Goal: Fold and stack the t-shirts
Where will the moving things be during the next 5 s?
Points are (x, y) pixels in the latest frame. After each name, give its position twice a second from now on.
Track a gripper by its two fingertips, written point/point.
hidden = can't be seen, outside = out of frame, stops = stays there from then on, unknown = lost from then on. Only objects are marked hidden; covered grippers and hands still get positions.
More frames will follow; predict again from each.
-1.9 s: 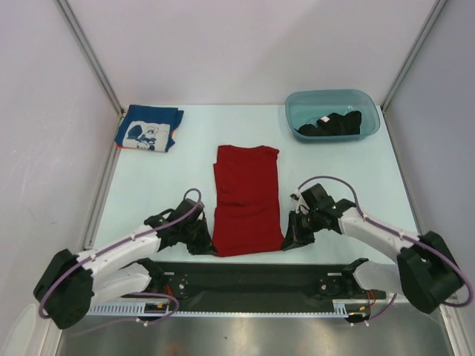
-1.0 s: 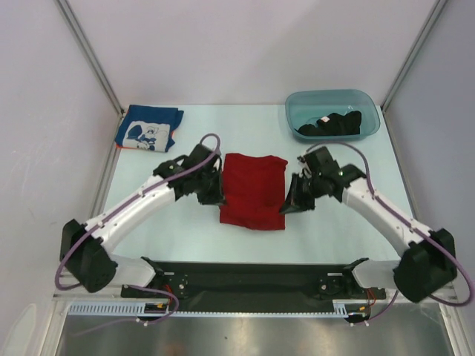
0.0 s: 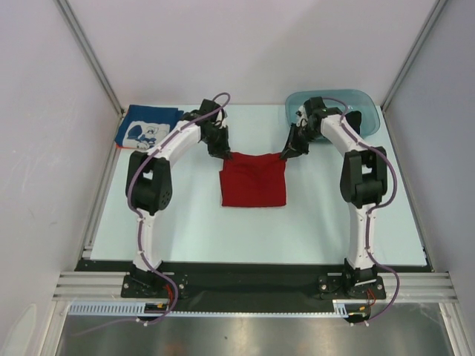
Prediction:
robot's left gripper: (231, 159)/(231, 159) (218, 144)/(228, 140) (243, 150)/(245, 149) (246, 157)/(247, 156) (237, 150)/(238, 149) (236, 152)/(239, 150) (233, 174)/(236, 172) (210, 172)/(226, 168) (200, 174)/(217, 171) (178, 169)/(194, 158) (172, 193)/(187, 178)
robot's right gripper: (281, 158)/(281, 158) (280, 140)/(290, 144) (267, 155)/(267, 155) (275, 151)/(275, 151) (280, 144)/(280, 144) (267, 169)/(267, 169) (277, 196)/(277, 196) (282, 182)/(290, 184) (281, 190)/(293, 194) (240, 192)/(260, 180) (234, 219)/(243, 196)

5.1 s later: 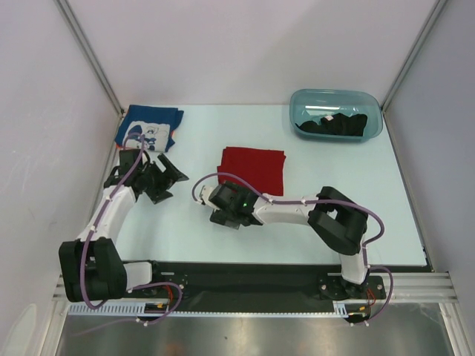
red t-shirt: (252, 174) (252, 173) (253, 171) (254, 174) (255, 174) (255, 175) (239, 162) (216, 138) (184, 111) (182, 106) (172, 111)
robot's left gripper: (172, 194)/(187, 178) (176, 202)/(190, 185) (198, 195)/(208, 176) (218, 192)/(228, 172) (233, 182)/(241, 163) (239, 174)/(239, 174) (231, 164)/(231, 163) (206, 127)/(206, 127) (183, 102)/(183, 102) (175, 96)/(176, 96) (160, 99)/(161, 99)
robot's right gripper: (234, 216)/(242, 194) (229, 201)/(230, 195) (235, 194)/(235, 194) (238, 187)/(238, 187) (240, 187)/(240, 187) (235, 191)/(241, 182) (263, 195)/(285, 181) (276, 219)/(298, 207) (282, 204)/(305, 197) (279, 202)/(302, 196) (274, 197)/(296, 192)

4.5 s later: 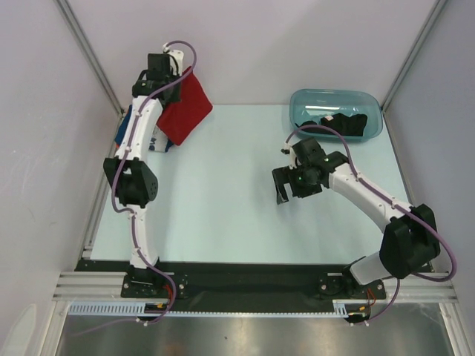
red t-shirt: (182, 106) (171, 111) (160, 116) (149, 121) (146, 122) stops
robot's left gripper: (173, 95)/(174, 95) (159, 101)/(159, 101) (143, 109)/(143, 109) (129, 120)/(135, 119) (105, 105)/(120, 100) (129, 92)/(129, 92) (127, 114)/(127, 114) (129, 108)/(129, 108) (161, 115)/(161, 115) (169, 125)/(169, 125) (228, 141)/(229, 141)
robot's right gripper: (279, 202)/(301, 196) (273, 197)/(296, 191) (268, 194)/(290, 189) (260, 189)/(282, 185) (255, 199)/(277, 195) (259, 205)/(281, 201) (255, 198)/(277, 195) (256, 200)/(278, 196) (259, 199)/(282, 195) (266, 196)/(289, 192) (273, 204)/(295, 201)

